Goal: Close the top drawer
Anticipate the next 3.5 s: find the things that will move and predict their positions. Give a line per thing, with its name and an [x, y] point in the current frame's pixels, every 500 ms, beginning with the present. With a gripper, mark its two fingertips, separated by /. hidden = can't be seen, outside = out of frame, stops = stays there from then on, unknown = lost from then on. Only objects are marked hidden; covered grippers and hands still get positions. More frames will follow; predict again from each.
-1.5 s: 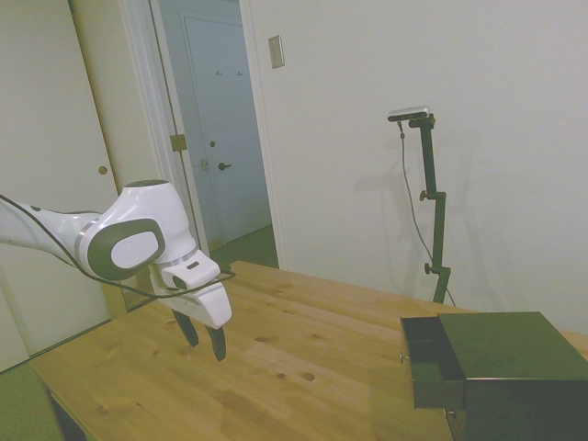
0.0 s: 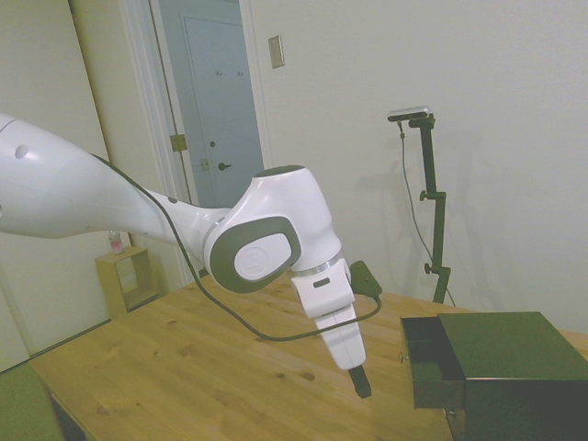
black drawer with metal knob: [454, 361] [454, 361] [455, 361] [463, 361] [481, 361] [494, 361] [499, 361] [500, 361]
gripper: [365, 391]/[353, 356] [379, 392]/[368, 360] [394, 386]/[389, 370] [407, 376]/[406, 374] [424, 369]/[424, 369] [441, 363]/[441, 363] [445, 362]/[445, 362] [448, 366]/[448, 366]

